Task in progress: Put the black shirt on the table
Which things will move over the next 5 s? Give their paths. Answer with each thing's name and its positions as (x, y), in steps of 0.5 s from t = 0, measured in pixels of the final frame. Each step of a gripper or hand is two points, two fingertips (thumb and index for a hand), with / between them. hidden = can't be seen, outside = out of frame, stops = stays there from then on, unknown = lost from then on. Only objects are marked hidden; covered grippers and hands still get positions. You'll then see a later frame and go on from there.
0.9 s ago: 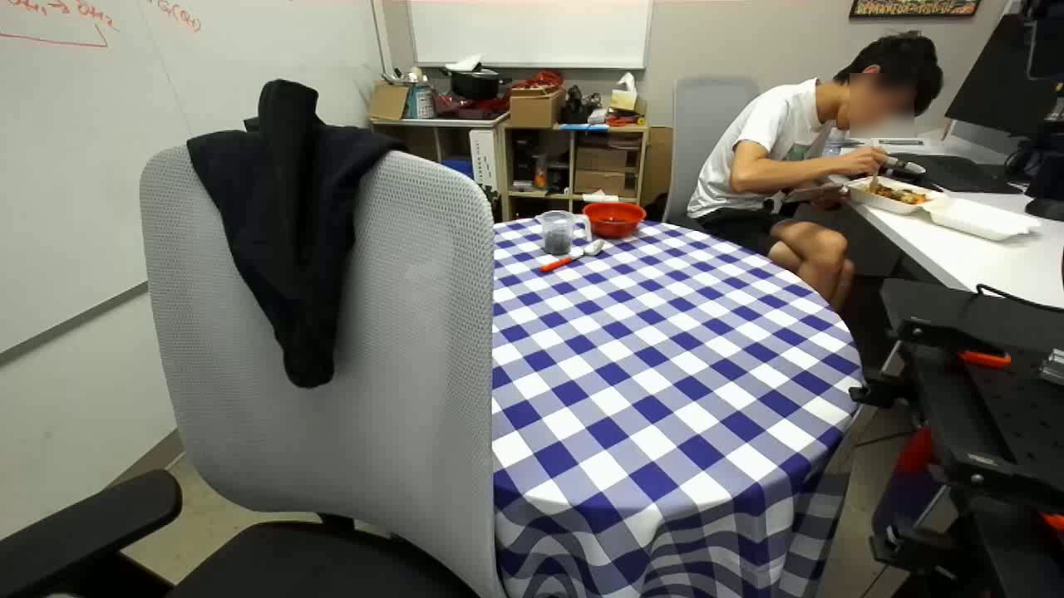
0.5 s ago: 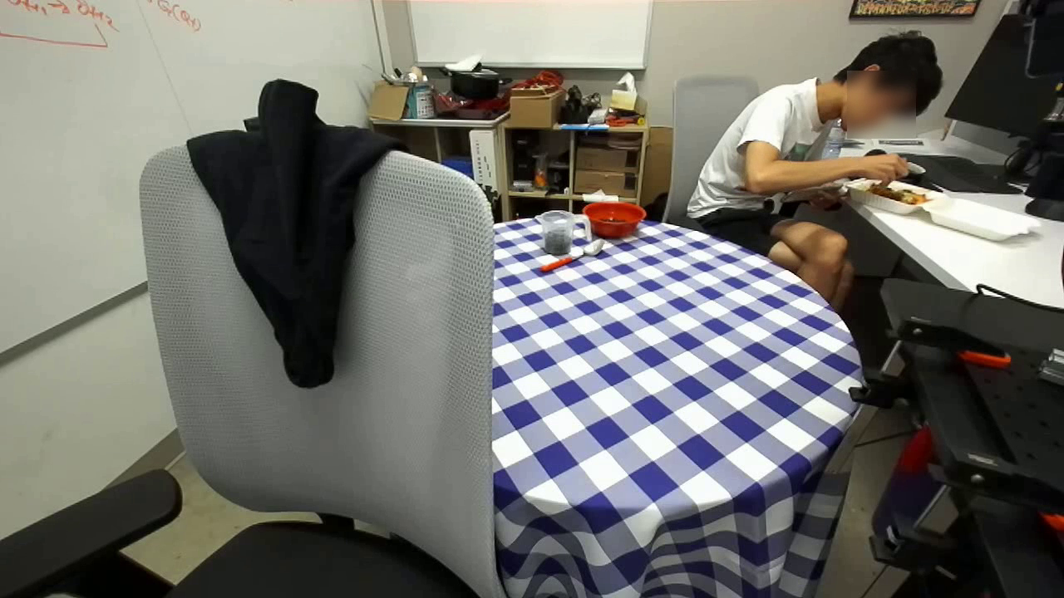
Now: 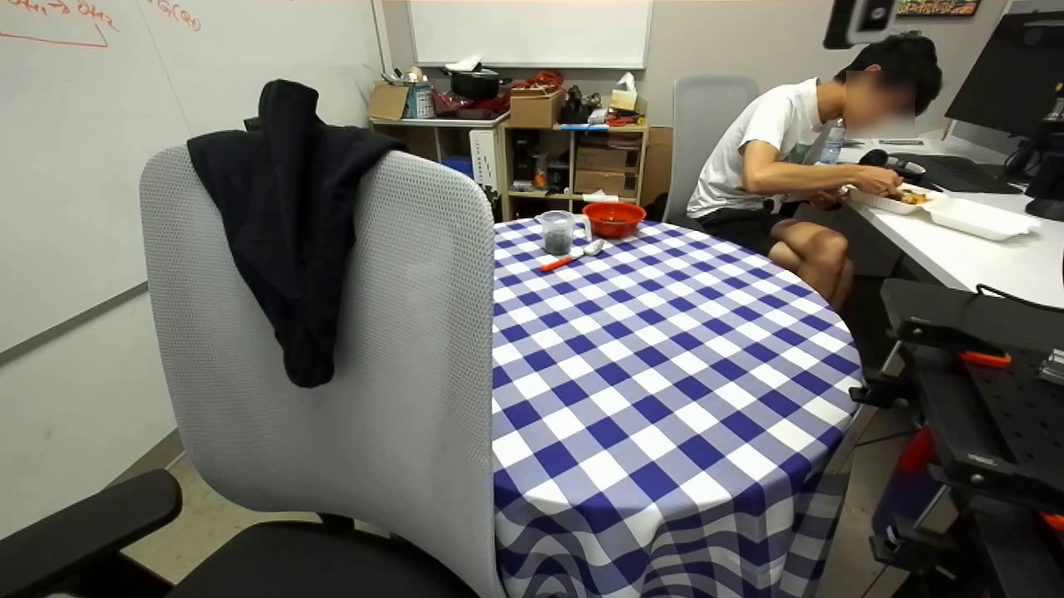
black shirt: (293, 223) (293, 223) (293, 223) (293, 223) (293, 223) (293, 223) (290, 217) (290, 199) (336, 153) (444, 201) (478, 229)
white takeout box: (938, 208) (938, 208) (938, 208) (938, 208) (938, 208) (935, 195) (915, 192) (896, 191) stops
smartphone: (810, 189) (810, 189) (810, 189) (810, 189) (810, 189) (810, 189) (809, 170) (805, 148) (783, 122) stops
small eating utensil: (894, 189) (876, 186) (886, 163) (891, 168) (871, 180) hidden hidden hidden hidden hidden hidden
hand on the left: (888, 188)/(898, 191) (869, 183)/(879, 188) (883, 162)/(893, 166) (885, 164)/(896, 169) (866, 172)/(875, 178) (938, 173)/(941, 193) (877, 154)/(887, 174) (791, 134)/(804, 148) (765, 127)/(775, 110) (756, 120)/(761, 103) (752, 120)/(761, 103)
hand on the right: (828, 191)/(840, 199) (828, 191)/(840, 198) (827, 188)/(840, 196) (826, 188)/(840, 196) (826, 188)/(840, 196) (822, 192)/(834, 199) (818, 174)/(830, 180) (812, 148)/(827, 154) (793, 123)/(808, 118) (782, 113)/(798, 108) (785, 121)/(803, 116)
gripper: (836, 46)/(860, 44) (648, 43)/(623, 47) (524, 55)/(464, 48) (411, 64)/(327, 50) (338, 102)/(254, 103) (318, 124)/(262, 147) (301, 141)/(281, 152) (320, 89)/(317, 91) (417, 33)/(414, 34) (487, 51)/(484, 52) (520, 76)/(517, 78)

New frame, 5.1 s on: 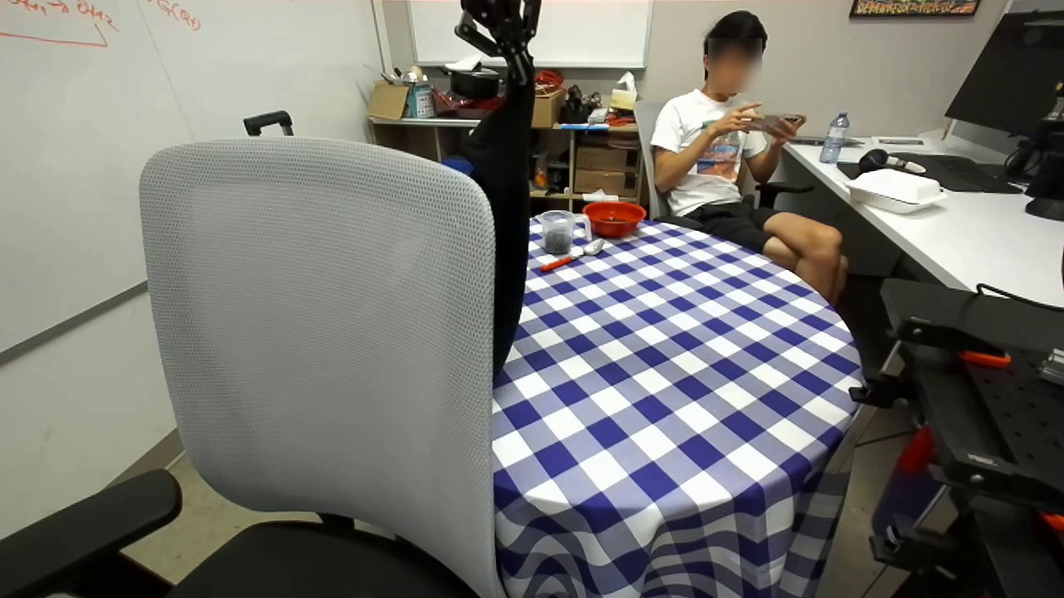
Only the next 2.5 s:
black shirt: (487, 236) (511, 249) (530, 271) (544, 308) (545, 337) (545, 337)
smartphone: (776, 123) (784, 145) (791, 146) stops
hand on the left: (752, 120)/(761, 103) (764, 140)/(774, 136) (766, 154)/(783, 147) (766, 153)/(783, 146) (766, 153)/(784, 148) (768, 157)/(788, 154)
hand on the right: (786, 123)/(805, 118) (787, 145)/(805, 143) stops
gripper: (531, 81)/(528, 82) (582, 98)/(579, 99) (627, 126)/(624, 127) (695, 148)/(677, 155) (769, 152)/(718, 168) (834, 147)/(778, 167)

